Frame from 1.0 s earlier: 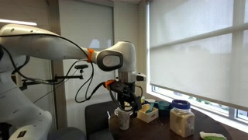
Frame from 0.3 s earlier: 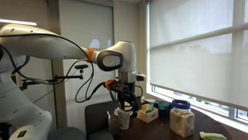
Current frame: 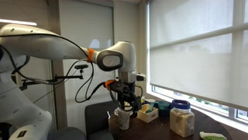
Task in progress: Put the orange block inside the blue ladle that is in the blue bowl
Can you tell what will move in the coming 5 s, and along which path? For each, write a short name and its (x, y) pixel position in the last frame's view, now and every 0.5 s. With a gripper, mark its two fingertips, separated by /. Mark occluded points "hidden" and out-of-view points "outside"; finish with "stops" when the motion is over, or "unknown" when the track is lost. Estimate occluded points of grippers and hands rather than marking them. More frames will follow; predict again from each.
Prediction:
gripper: (135, 117)/(124, 110) (135, 117)/(124, 110) (140, 122)/(130, 114) outside/(158, 130) (200, 127)/(178, 115) outside/(184, 132) outside/(193, 138) outside outside outside outside

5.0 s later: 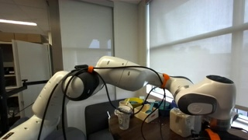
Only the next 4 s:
orange block: hidden hidden hidden (201, 93) (162, 82) (157, 86) (164, 92) (164, 97) (164, 105)
gripper: outside outside outside (203, 91)/(195, 92) (161, 82)/(156, 82) (160, 85)/(156, 86) (165, 91)/(162, 93) (166, 90)/(161, 93) (168, 86)/(160, 91)

